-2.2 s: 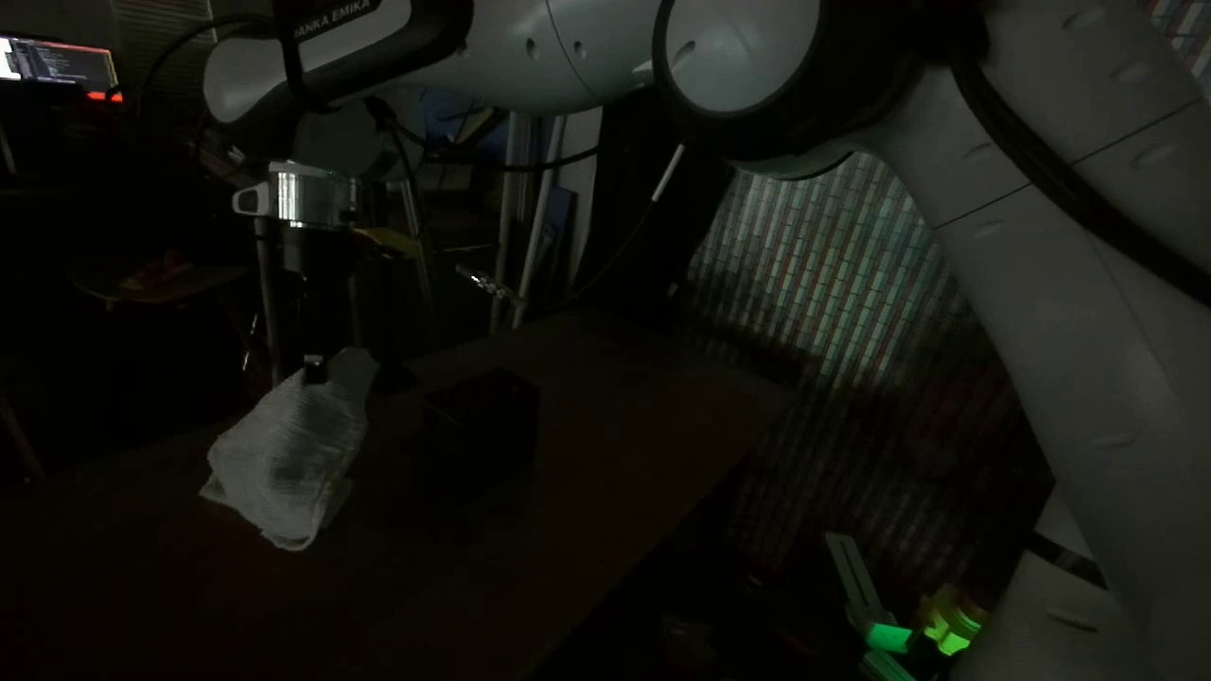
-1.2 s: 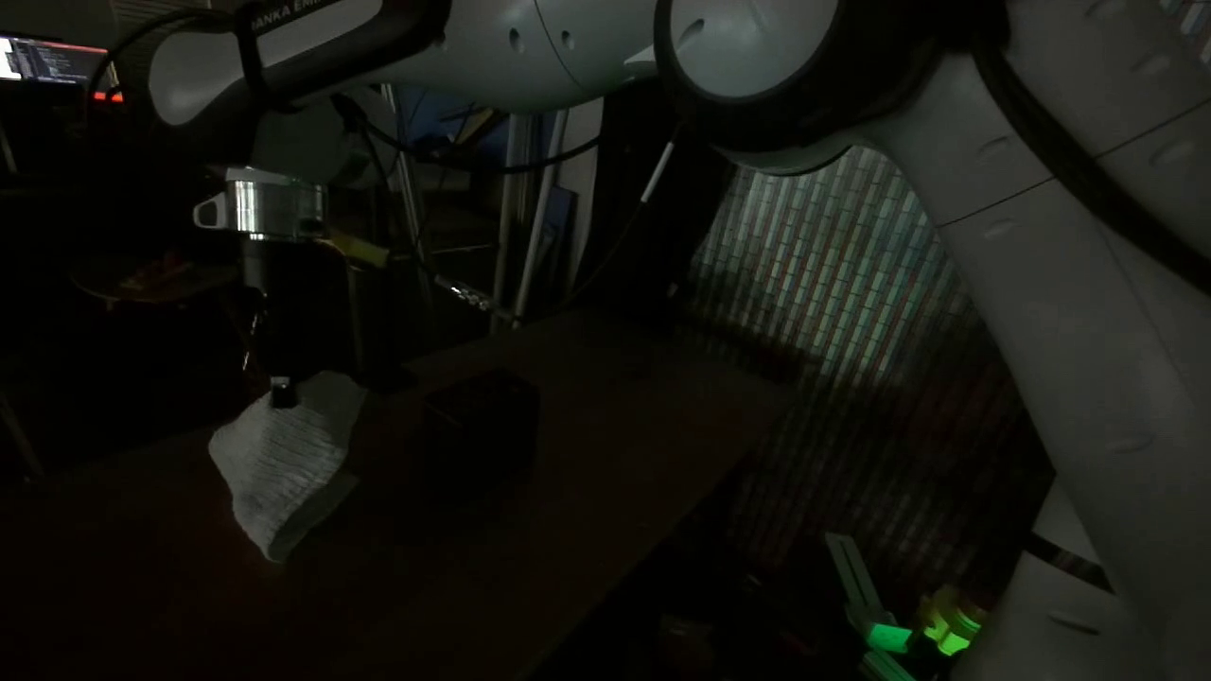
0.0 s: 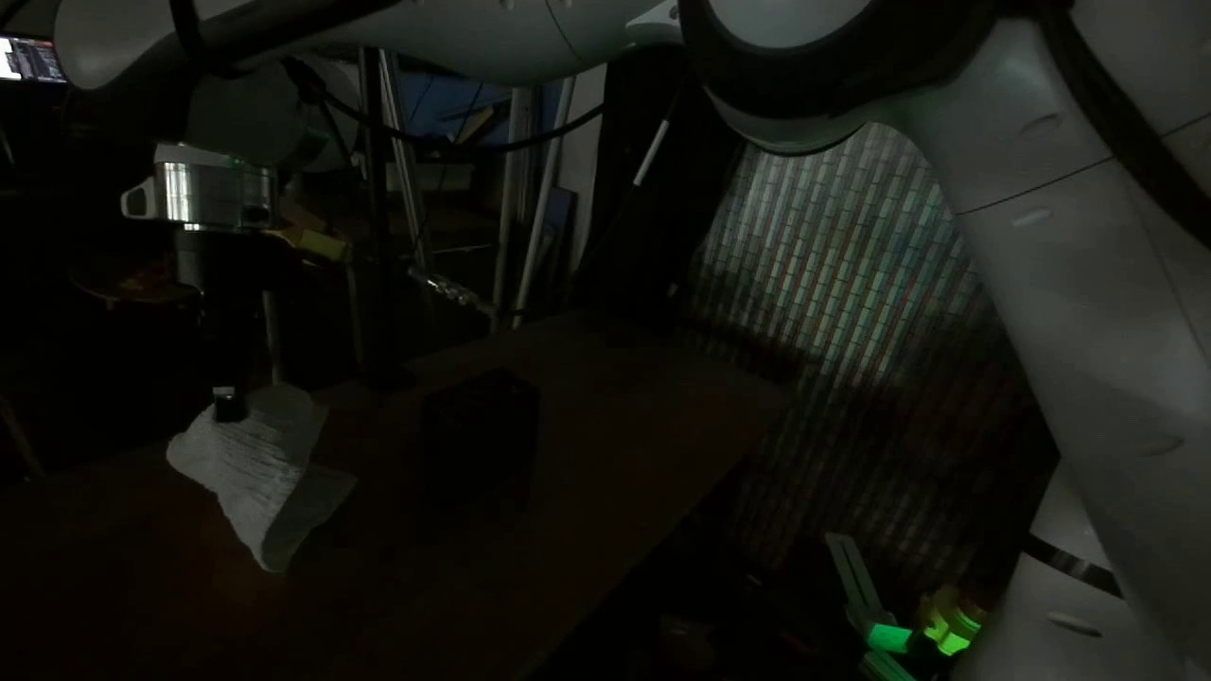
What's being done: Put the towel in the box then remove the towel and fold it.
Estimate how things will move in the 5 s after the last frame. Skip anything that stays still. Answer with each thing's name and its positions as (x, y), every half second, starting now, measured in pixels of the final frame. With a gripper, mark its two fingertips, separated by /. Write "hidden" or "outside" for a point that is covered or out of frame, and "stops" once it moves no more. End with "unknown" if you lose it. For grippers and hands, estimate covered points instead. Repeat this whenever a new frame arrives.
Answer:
white towel: (261, 473) (194, 517) (126, 561) (83, 597) (136, 602) (190, 607) (229, 611) stops
gripper: (238, 416)/(237, 417) (150, 445)/(147, 447) (7, 515)/(2, 519) (9, 541)/(3, 545) (210, 517)/(207, 520) (316, 507)/(310, 514) (339, 540)/(304, 576) (309, 512)/(260, 560) (250, 481)/(209, 527) (225, 510)/(189, 557) (180, 540)/(144, 587)

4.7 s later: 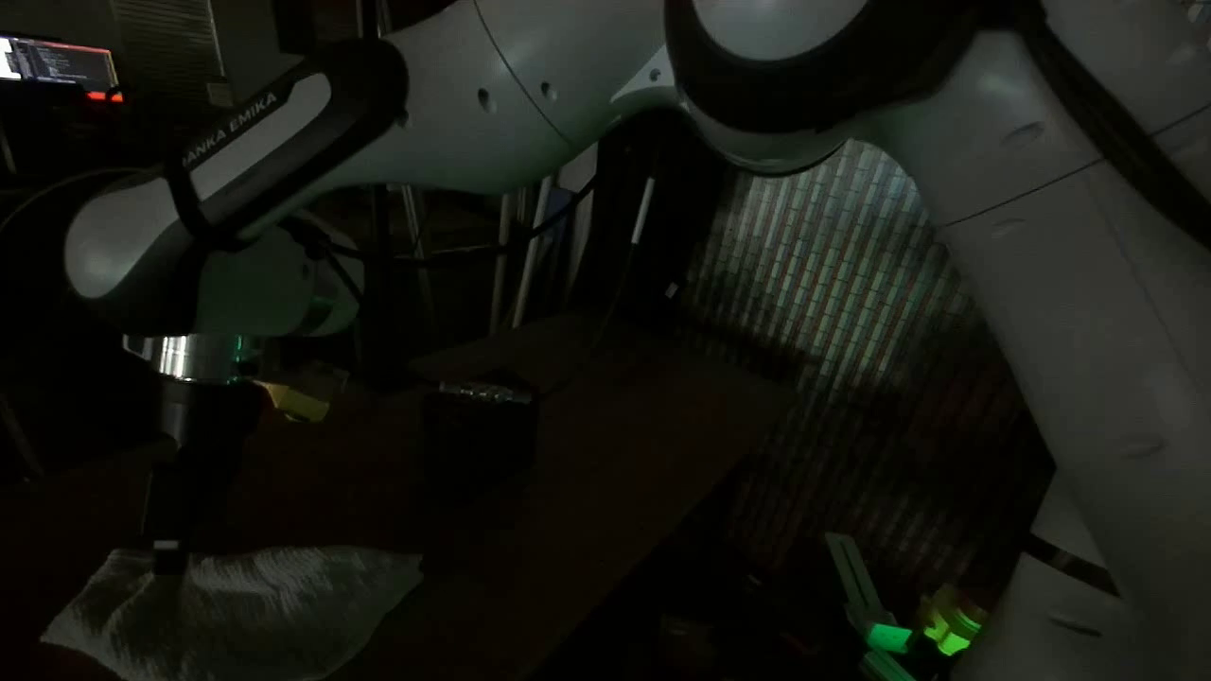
white towel: (229, 611) (229, 611) (229, 611) (226, 615) (224, 616) (223, 609) (227, 599) (232, 601) (237, 598) (233, 584) (216, 566)
gripper: (211, 521)/(177, 568) (166, 550)/(130, 598) (148, 580)/(113, 628) (131, 610)/(113, 636) (108, 639)/(107, 640) (108, 581)/(107, 583) (122, 521)/(121, 522) (136, 537)/(134, 538) (145, 522)/(144, 524) (151, 492)/(150, 493) (143, 472)/(142, 473)

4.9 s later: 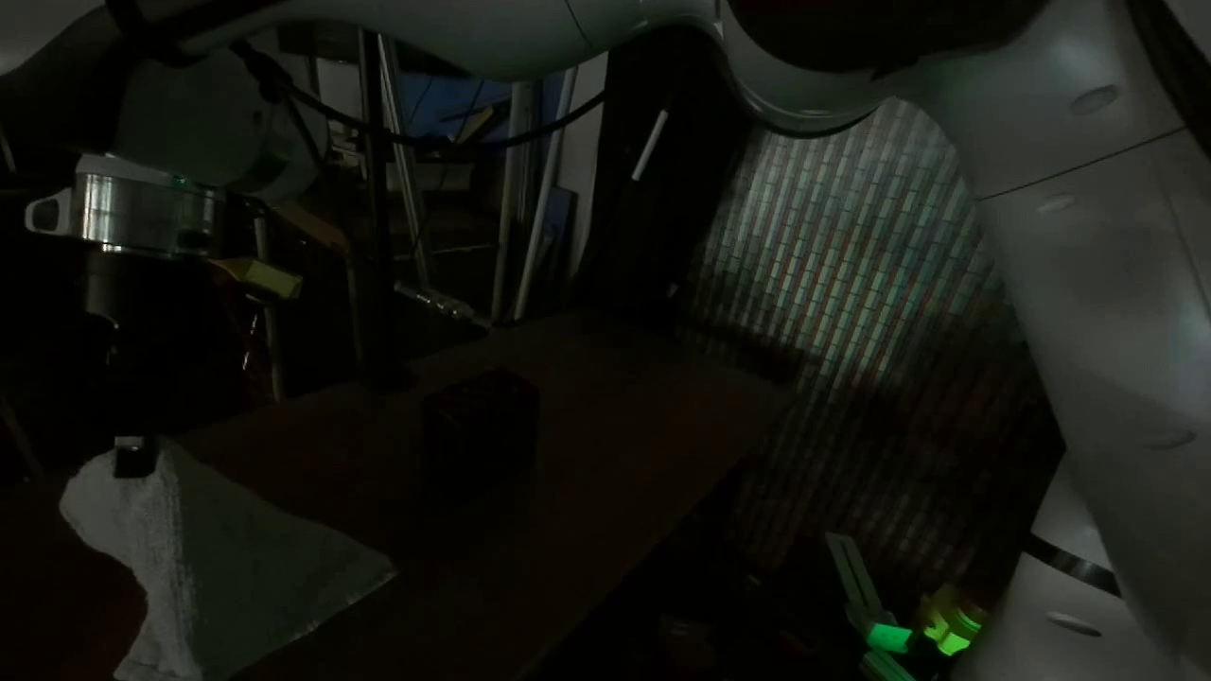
white towel: (218, 566) (217, 563) (214, 555) (189, 546) (148, 536) (100, 550) (51, 594) (15, 656) hidden (60, 613) (111, 614)
gripper: (141, 470)/(140, 472) (156, 474)/(155, 475) (164, 464)/(163, 466) (162, 458)/(161, 460) (132, 425)/(131, 426) (83, 382)/(81, 383) outside outside outside (59, 513)/(58, 514) (162, 558)/(161, 558)

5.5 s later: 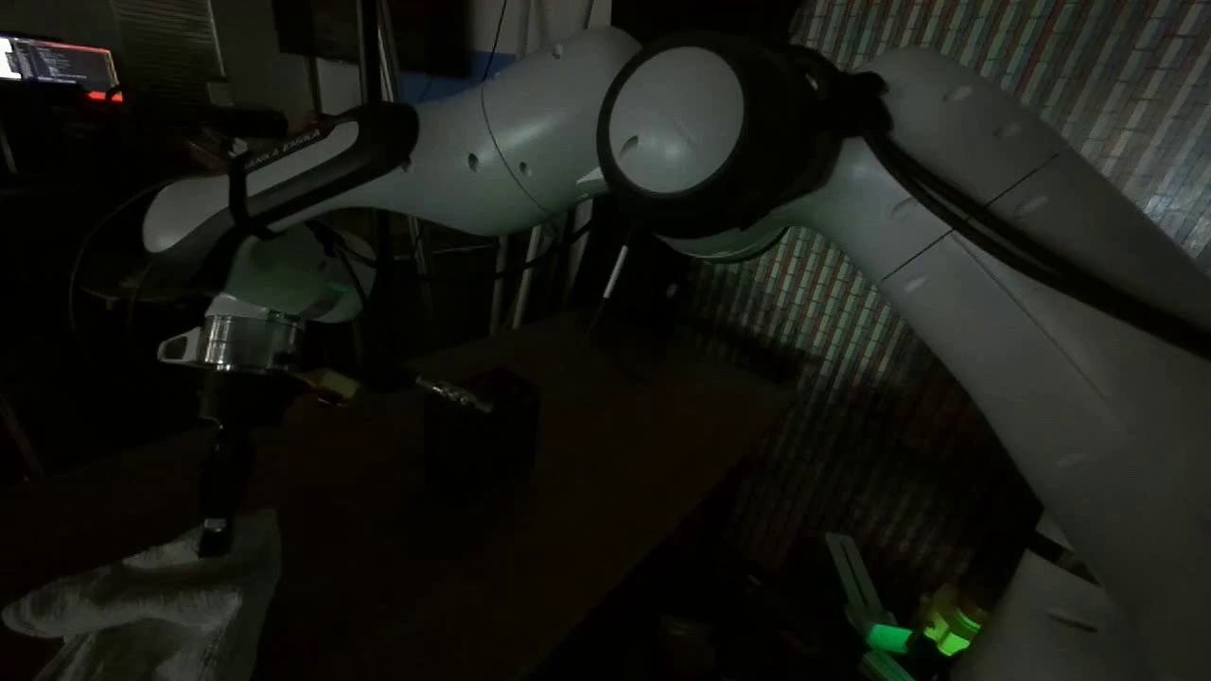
white towel: (165, 615) (216, 592) (234, 586) stops
gripper: (217, 554)/(217, 555) (317, 490)/(316, 491) (338, 503)/(331, 511) (334, 461)/(324, 473) (273, 454)/(263, 468) (196, 507)/(194, 512) (258, 493)/(258, 493) (225, 525)/(224, 526) (240, 530)/(240, 531) (287, 484)/(286, 485) (277, 486)/(276, 486)

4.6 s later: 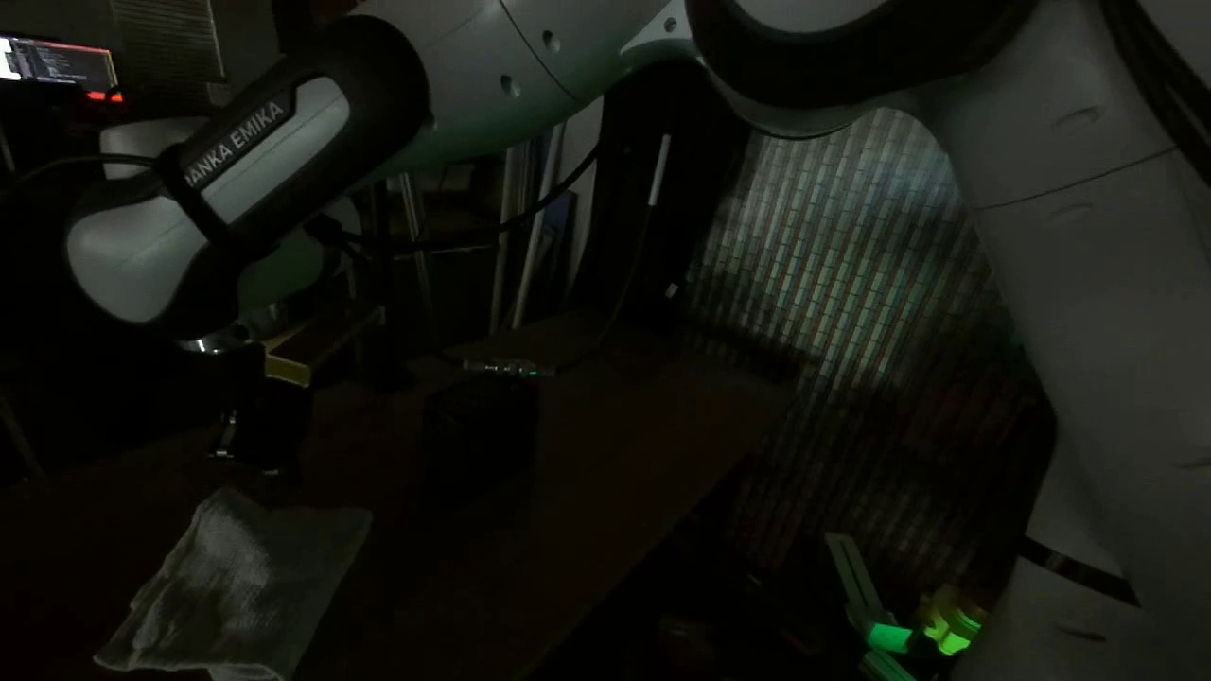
white towel: (238, 586) (238, 586) (238, 586) (238, 587) (236, 588) (243, 591) (280, 599) (316, 604) (325, 605) stops
gripper: (293, 481)/(292, 481) (266, 488)/(265, 488) (230, 517)/(230, 517) (243, 552)/(242, 553) (239, 569)/(239, 569) (233, 572)/(233, 572) (262, 590)/(262, 591) (307, 602)/(308, 602) (317, 584)/(317, 584) (334, 585)/(335, 585) (352, 585)/(353, 586)

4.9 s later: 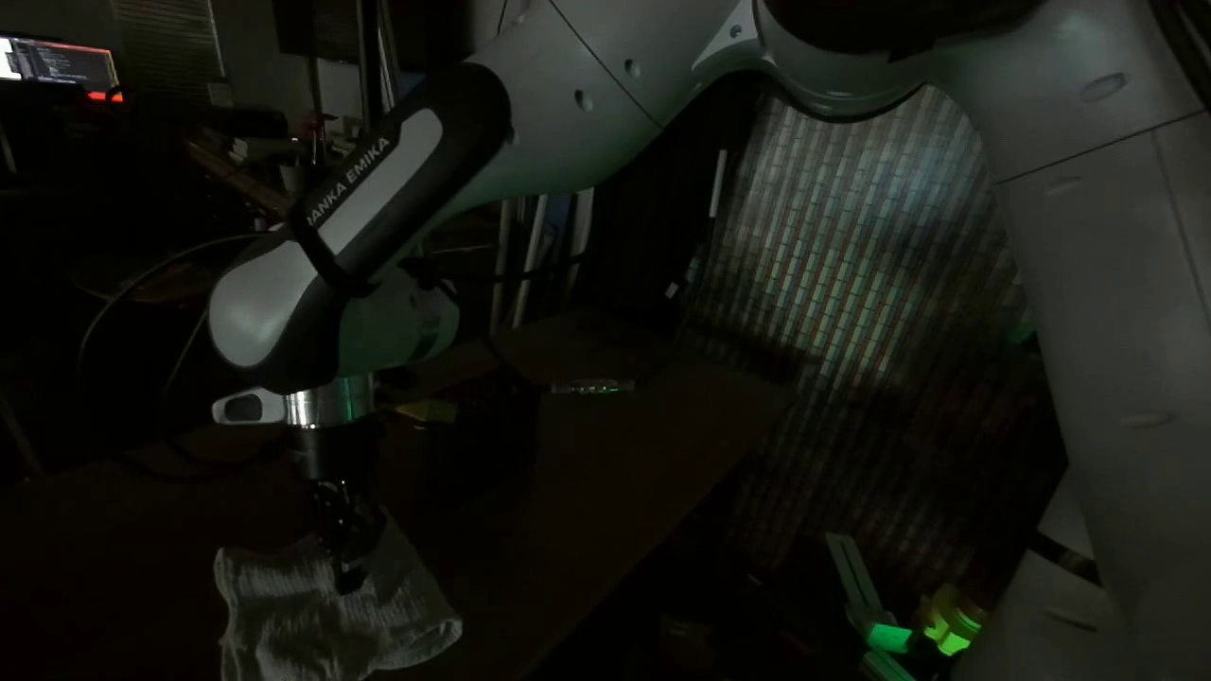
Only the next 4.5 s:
white towel: (325, 605) (327, 599) (302, 591) (269, 586) stops
gripper: (351, 586)/(351, 586) (351, 583)/(351, 583) (322, 571)/(322, 571) (286, 567)/(287, 567) (274, 547)/(275, 547) (238, 522)/(238, 523) (123, 464)/(123, 465) (41, 371)/(2, 378) (70, 374)/(14, 386) (70, 373)/(13, 385)

